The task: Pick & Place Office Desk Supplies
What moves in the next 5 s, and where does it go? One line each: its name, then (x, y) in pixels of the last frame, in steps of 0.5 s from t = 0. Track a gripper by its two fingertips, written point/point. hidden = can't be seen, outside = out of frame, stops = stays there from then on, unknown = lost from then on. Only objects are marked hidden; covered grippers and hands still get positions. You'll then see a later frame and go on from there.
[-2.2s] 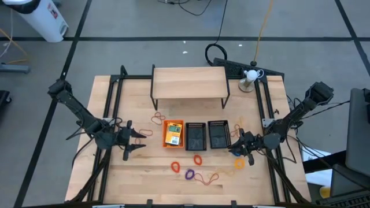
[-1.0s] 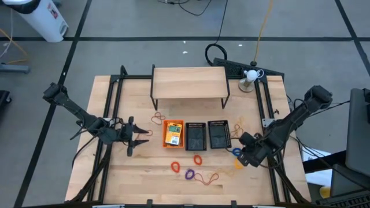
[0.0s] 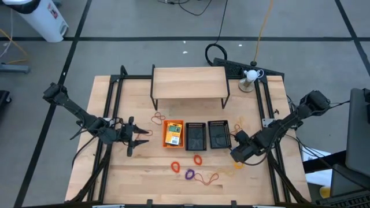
blue coiled hair tie: hidden hidden hidden (231, 143) (222, 135) (209, 133) (201, 133) (196, 134) (194, 138) stops
robot's left gripper: (149, 134)/(149, 141) (149, 134)/(149, 141) (149, 134)/(149, 141) (149, 133)/(149, 141) (150, 130)/(150, 138) (151, 121)/(153, 128) (153, 118)/(154, 126) stops
robot's right gripper: (239, 150)/(241, 149) (238, 150)/(240, 149) (240, 151)/(240, 150) (232, 141)/(232, 141) (225, 130)/(225, 130) (210, 127)/(210, 127) (196, 129)/(196, 129) (196, 127)/(196, 125) (196, 130)/(196, 126) (202, 134)/(202, 130) (219, 147)/(219, 144)

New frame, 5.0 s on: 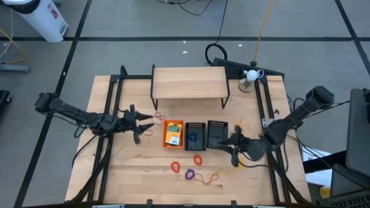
yellow coiled hair tie: (239, 164) (239, 164) (239, 162) (239, 163) (239, 164) hidden hidden (235, 157) (227, 146) (214, 131) (201, 128)
robot's right gripper: (219, 147)/(219, 144) (231, 162)/(232, 158) (236, 171)/(237, 169) (239, 168)/(240, 166) (238, 167)/(240, 166) (235, 171)/(237, 169) (236, 166)/(236, 166) (231, 161)/(231, 161) (223, 148)/(223, 148) (209, 134)/(209, 134) (196, 129)/(196, 129)

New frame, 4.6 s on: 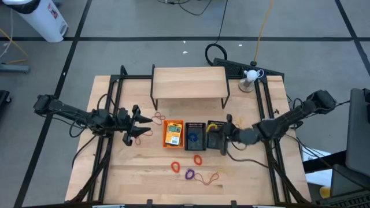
yellow coiled hair tie: (212, 128) (199, 128) (197, 132) (197, 136) (195, 141) stops
robot's left gripper: (153, 121)/(151, 129) (154, 123)/(153, 130) (154, 123)/(153, 131) (154, 123)/(153, 131) (154, 125)/(153, 133) (162, 140)/(159, 148) (165, 157)/(163, 165) (170, 167)/(172, 174) (172, 164)/(174, 171) (174, 161)/(174, 168) (177, 161)/(176, 168)
robot's right gripper: (207, 130)/(207, 130) (195, 130)/(195, 130) (193, 134)/(193, 134) (194, 139)/(193, 137) (194, 143)/(193, 138) (200, 162)/(198, 157) (203, 166)/(201, 160) stops

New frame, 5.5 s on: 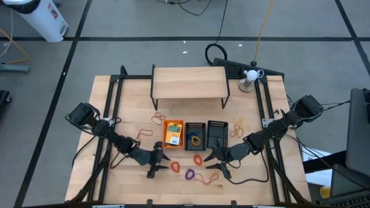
blue coiled hair tie: (193, 137) (193, 137) (194, 137) (197, 137) (199, 137) stops
yellow coiled hair tie: (195, 141) (195, 141) (197, 141) (200, 141) (202, 141) stops
red coiled hair tie: (175, 167) (175, 167) (177, 167) (179, 168) (181, 168) (183, 168) (183, 168) (184, 168) (187, 173) (187, 173) (188, 177)
purple coiled hair tie: (190, 174) (190, 174) (190, 174) (190, 174) (190, 175) (190, 175) (190, 175) (191, 176) (194, 179) (194, 180) (195, 182)
black plastic basket: (195, 136) (195, 136) (197, 136) (200, 136) (202, 136) stops
black plastic basket: (217, 135) (217, 135) (219, 135) (221, 134) (223, 133) stops
robot's left gripper: (170, 161)/(168, 168) (171, 160)/(169, 168) (173, 165)/(171, 170) (174, 164)/(172, 170) (178, 159)/(176, 168) (180, 162)/(178, 171) (179, 165)/(177, 174) (182, 160)/(183, 169) (184, 169)/(184, 178) (183, 170)/(183, 176) (186, 174)/(186, 174)

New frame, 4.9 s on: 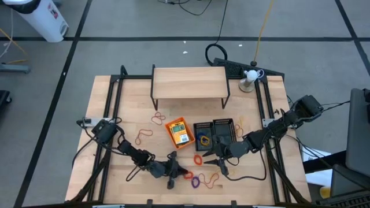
red coiled hair tie: (188, 175) (186, 183) (186, 183) (186, 183) (186, 183) (186, 183) (186, 183) (188, 182) stops
robot's left gripper: (185, 174)/(185, 174) (186, 170)/(186, 170) (181, 171)/(180, 175) (174, 174)/(172, 183) (170, 174)/(170, 183) (174, 175)/(172, 186) (178, 176)/(176, 188) (180, 176)/(178, 188) (185, 175)/(183, 187) (190, 177)/(188, 188) (189, 178)/(187, 189)

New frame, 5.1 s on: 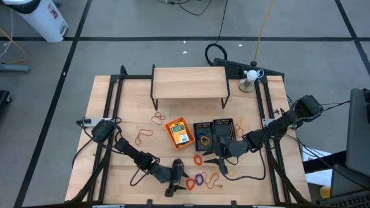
red coiled hair tie: (190, 184) (190, 184) (190, 184) (191, 183) (192, 182) (192, 172) (192, 155) (196, 144) (200, 140) (199, 143) (203, 142)
robot's left gripper: (189, 178)/(186, 189) (189, 172)/(188, 182) (189, 173)/(189, 184) (187, 173)/(187, 182) (186, 176)/(186, 179) (189, 178)/(189, 178) (190, 153)/(190, 153) (198, 137)/(198, 137) (202, 134)/(201, 135) (202, 139)/(201, 140) (205, 129)/(204, 137)
robot's right gripper: (202, 161)/(201, 155) (202, 161)/(201, 155) (203, 161)/(202, 155) (203, 161)/(202, 155) (203, 161)/(202, 155) (203, 161)/(202, 155) (204, 156)/(204, 151) (212, 145)/(211, 139) (212, 134)/(212, 128) stops

